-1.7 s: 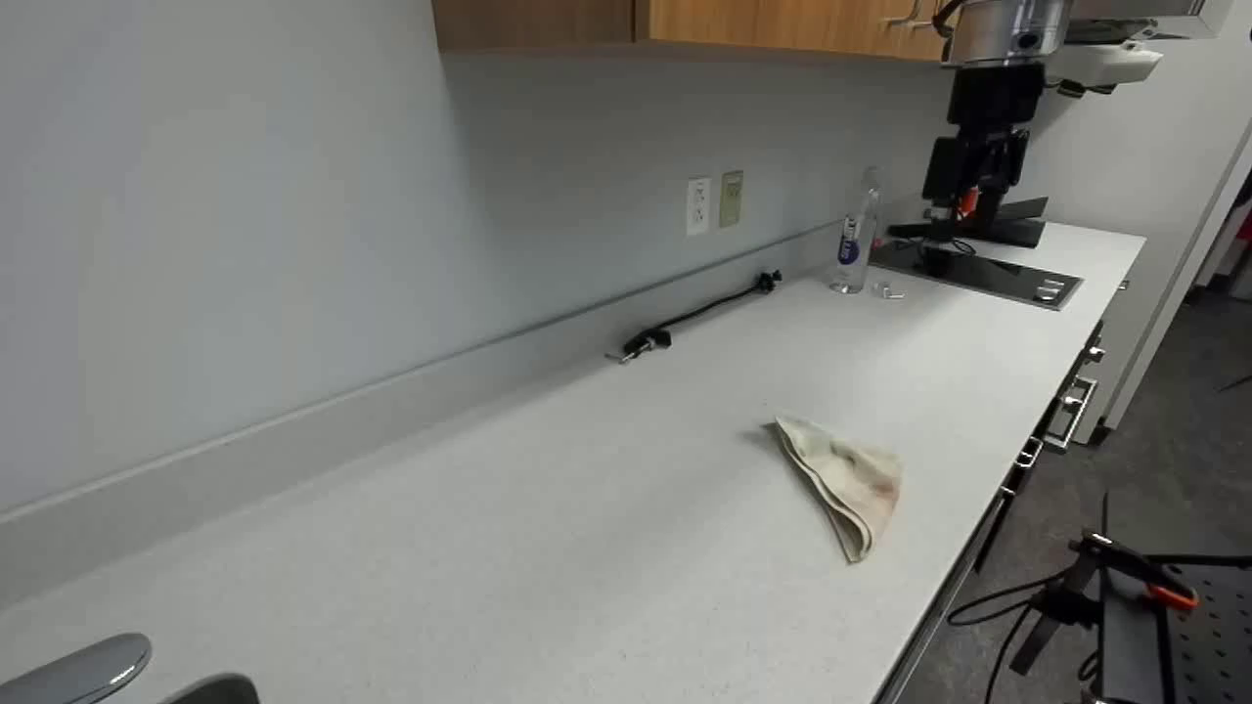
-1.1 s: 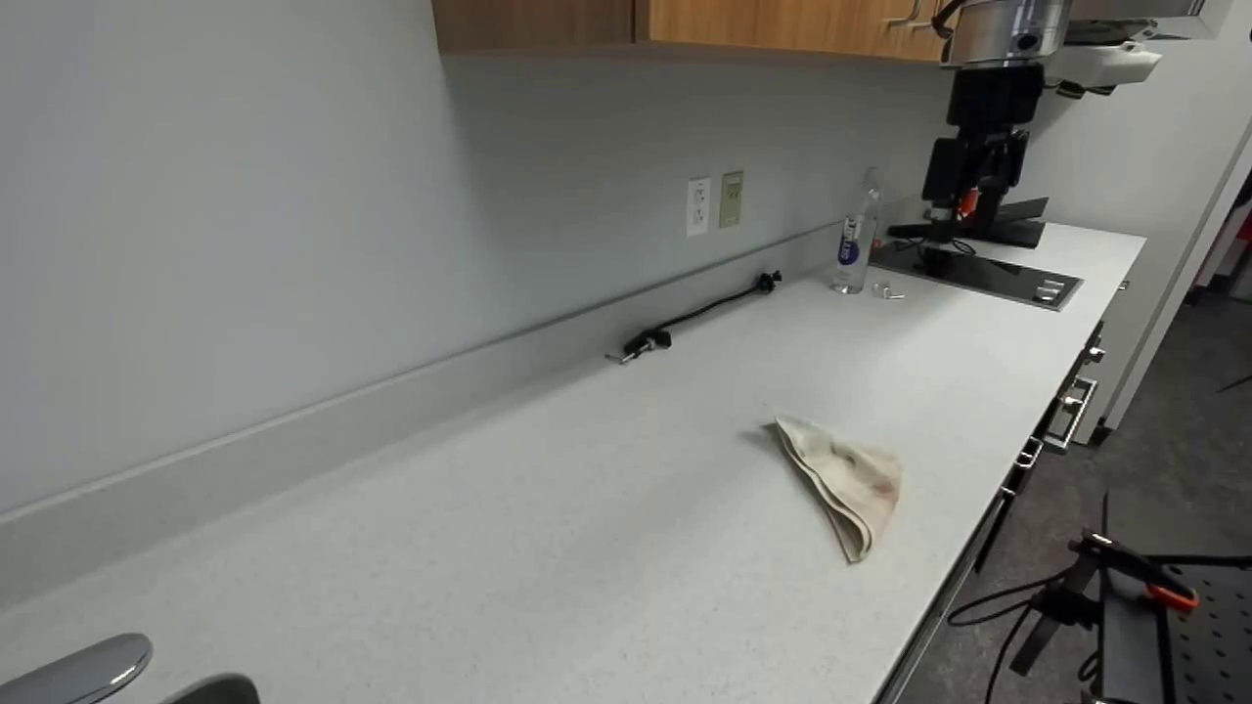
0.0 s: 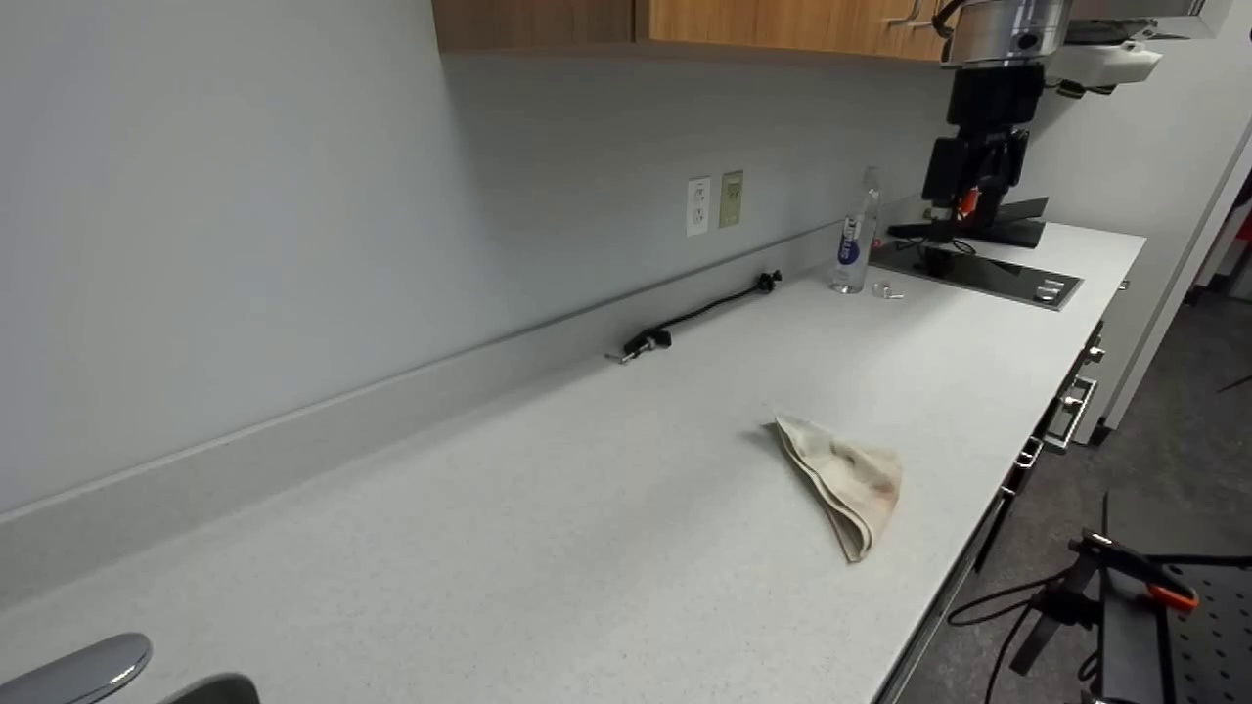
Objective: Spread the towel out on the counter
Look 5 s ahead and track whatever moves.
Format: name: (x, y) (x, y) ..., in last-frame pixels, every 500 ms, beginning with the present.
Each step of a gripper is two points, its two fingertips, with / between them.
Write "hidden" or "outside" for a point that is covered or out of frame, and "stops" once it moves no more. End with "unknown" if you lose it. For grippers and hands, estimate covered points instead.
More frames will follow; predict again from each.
gripper: (983, 227)/(943, 240) (983, 227)/(943, 240) (983, 227)/(943, 240) (983, 227)/(943, 240) (978, 234)/(940, 249) (969, 276)/(935, 296) (940, 347)/(908, 375) (883, 376)/(844, 403) (863, 370)/(822, 397) (861, 388)/(822, 415) (820, 394)/(782, 419)

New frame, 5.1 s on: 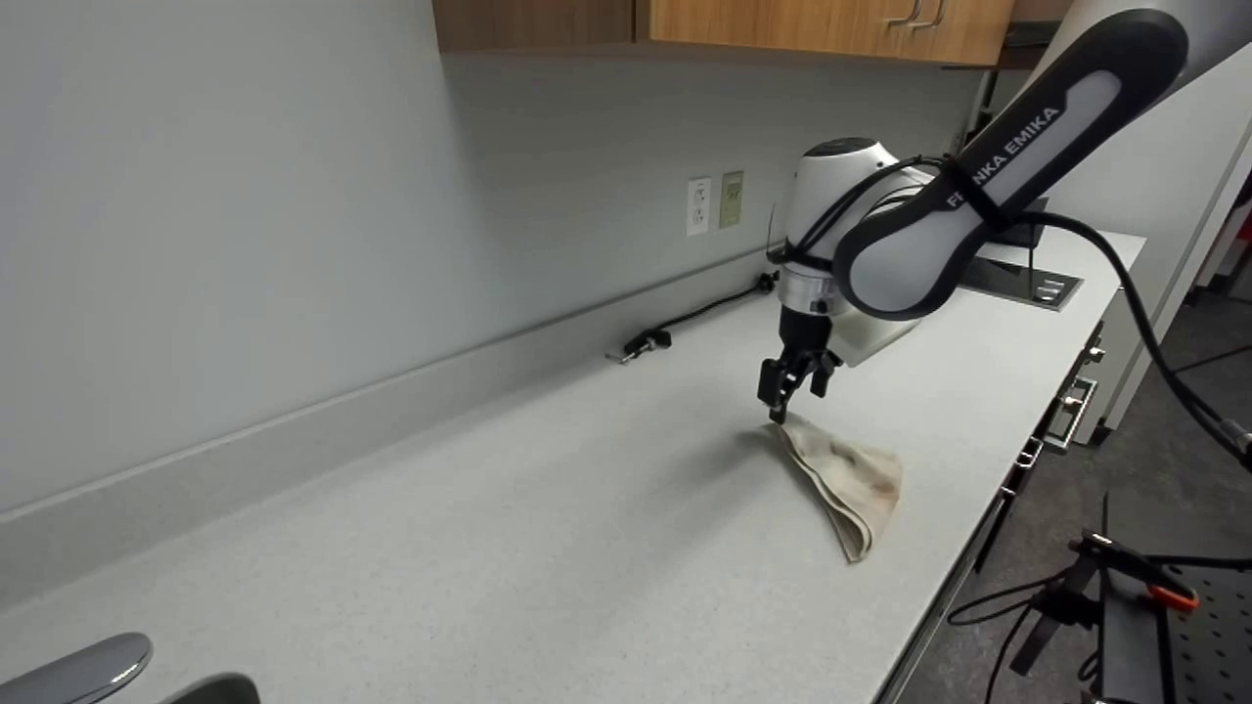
beige stained towel: (845, 481) (844, 478) (842, 475) (835, 467) (802, 432) (803, 415) (819, 385) (828, 357) (817, 330) (807, 338) (813, 384)
gripper: (816, 394)/(779, 419) (798, 405)/(774, 420) (779, 412)/(778, 413) (767, 389)/(766, 389) (765, 315)/(764, 316) (803, 299)/(802, 300) (849, 285)/(848, 286) (847, 218)/(847, 219) (834, 168)/(834, 168) (828, 170)/(827, 171) (828, 266)/(827, 267)

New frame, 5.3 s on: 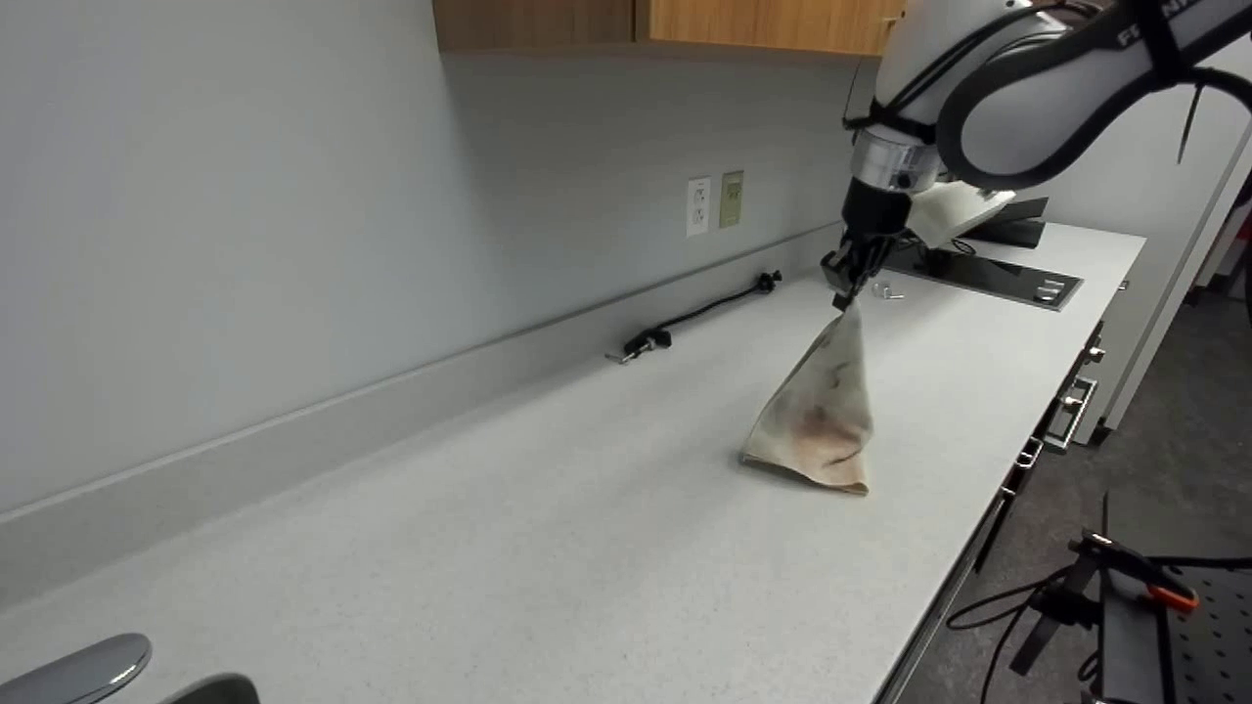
gripper: (843, 305)/(842, 306) (858, 290)/(857, 291) (859, 291)/(857, 292) (864, 303)/(845, 311) (848, 308)/(802, 328) (824, 347)/(776, 365) (806, 367)/(759, 382) (801, 382)/(754, 392) (786, 392)/(755, 397) (771, 394)/(767, 395) (781, 394)/(757, 398)

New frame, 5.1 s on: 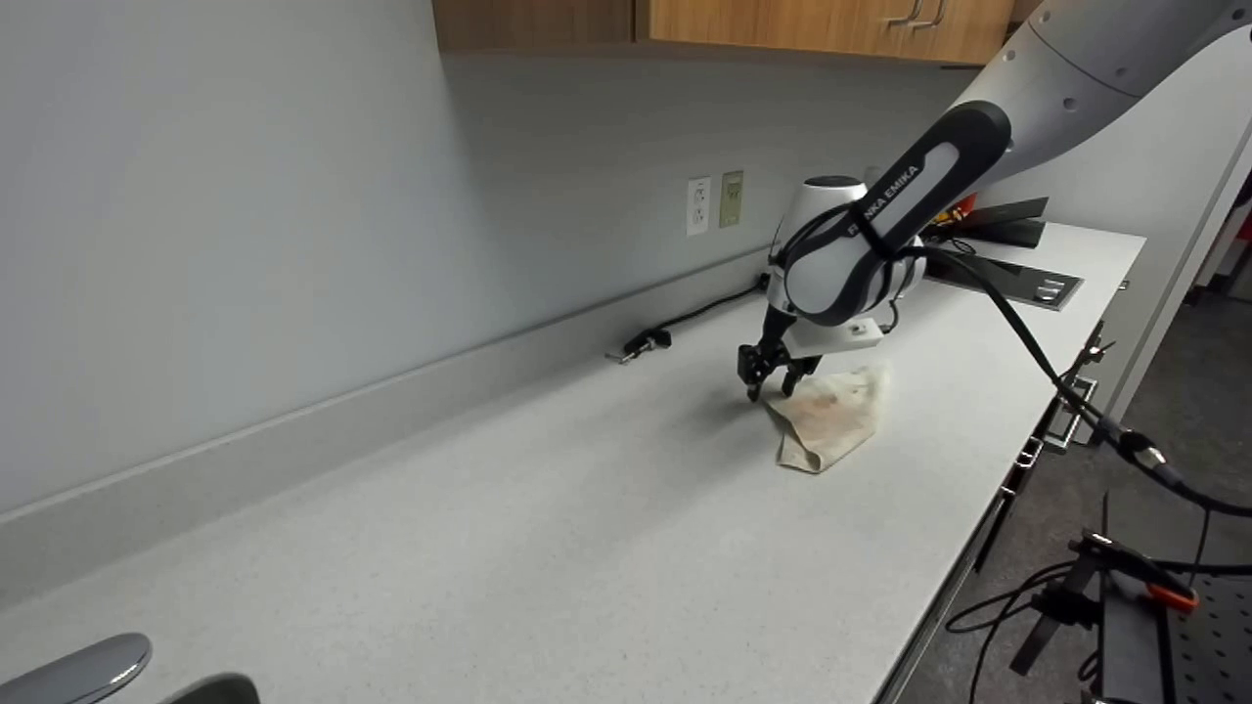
beige stained towel: (822, 415) (822, 415) (818, 413) (791, 417) (760, 421) (730, 426) (728, 429) (727, 430) (721, 430) stops
gripper: (785, 394)/(754, 399) (784, 398)/(756, 403) (773, 399)/(770, 399) (770, 399)/(768, 400) (731, 375)/(729, 376) (714, 366)/(712, 367) (752, 377)/(731, 386) (769, 369)/(735, 383) (772, 368)/(738, 382) (772, 373)/(739, 388) (775, 404)/(745, 426)

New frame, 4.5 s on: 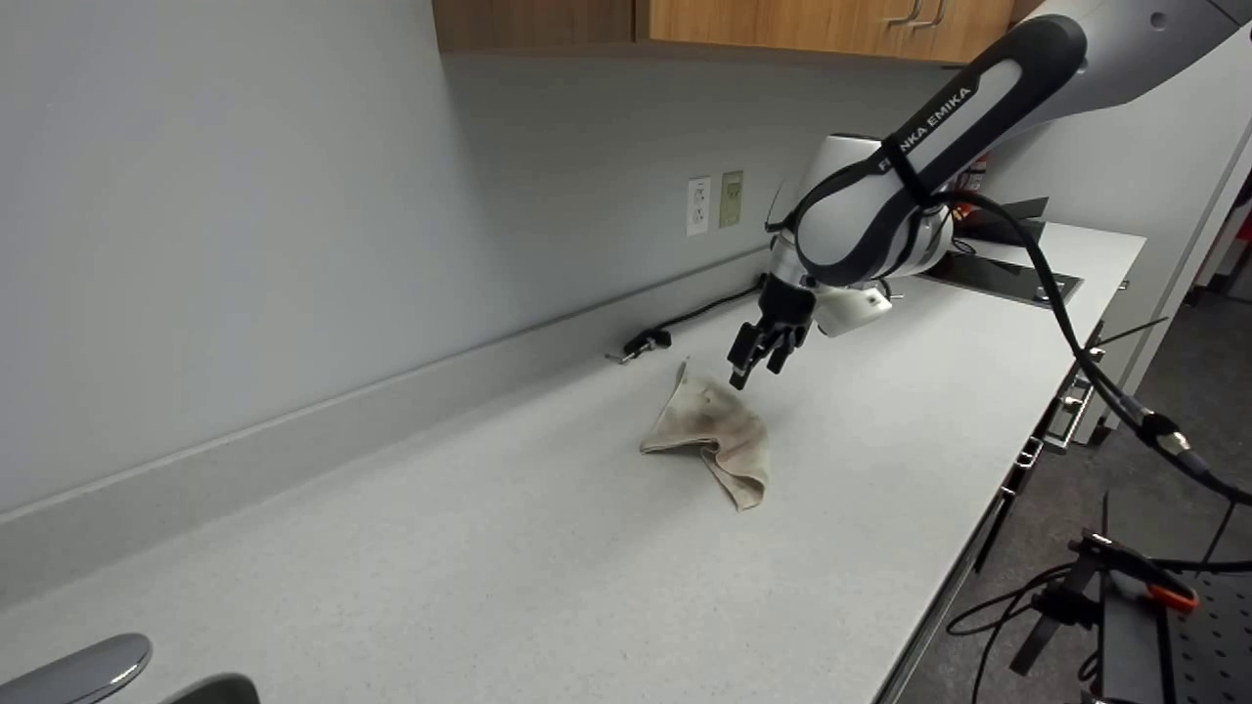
gripper: (772, 372)/(738, 386) (775, 403)/(745, 424) (769, 405)/(745, 436) (767, 413)/(746, 452) (773, 435)/(752, 477) (770, 440)/(752, 488) (768, 433)/(753, 483) (763, 441)/(752, 477) (760, 452)/(758, 460) (764, 451)/(763, 453) (753, 407)/(752, 409)

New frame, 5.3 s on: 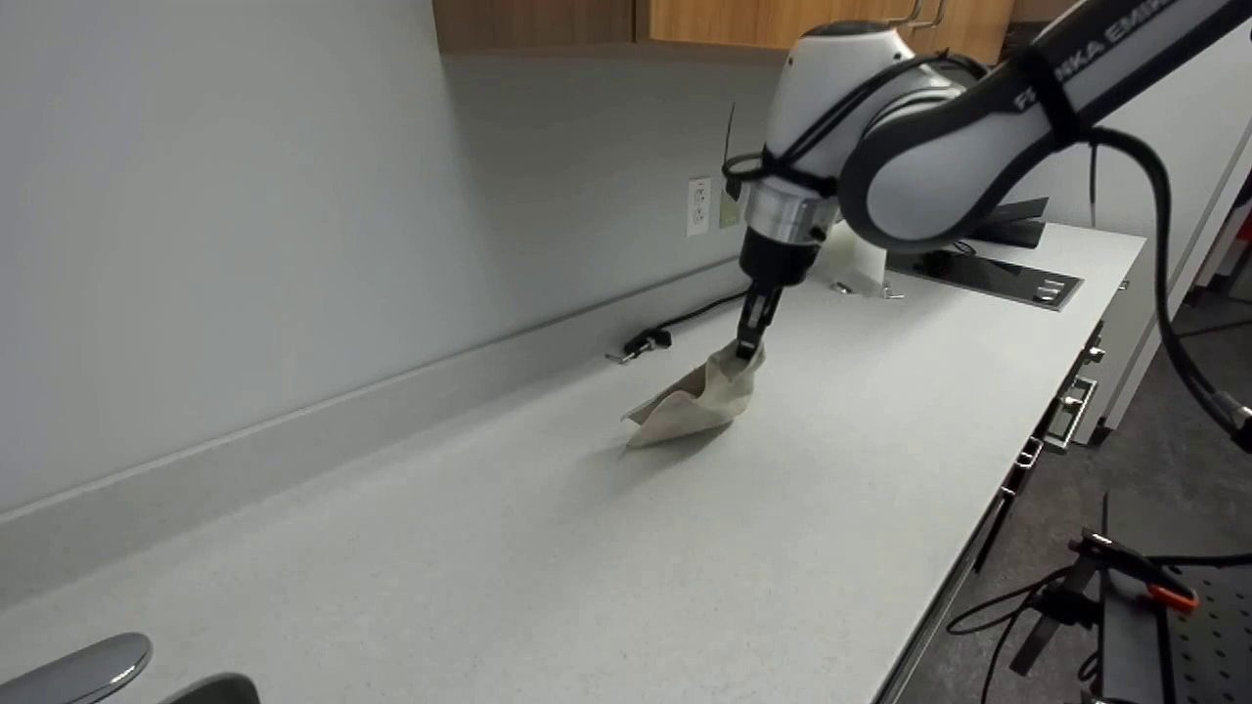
beige stained towel: (702, 397) (701, 386) (712, 391) (759, 440) (777, 452) (804, 473) stops
gripper: (745, 352)/(745, 353) (741, 283)/(741, 284) (760, 295)/(759, 296) (824, 376)/(823, 377) (850, 394)/(850, 396) (884, 401)/(879, 419) (875, 373)/(862, 414) (825, 389)/(814, 426) (795, 414)/(784, 445) (773, 432)/(762, 460) (762, 440)/(754, 455)

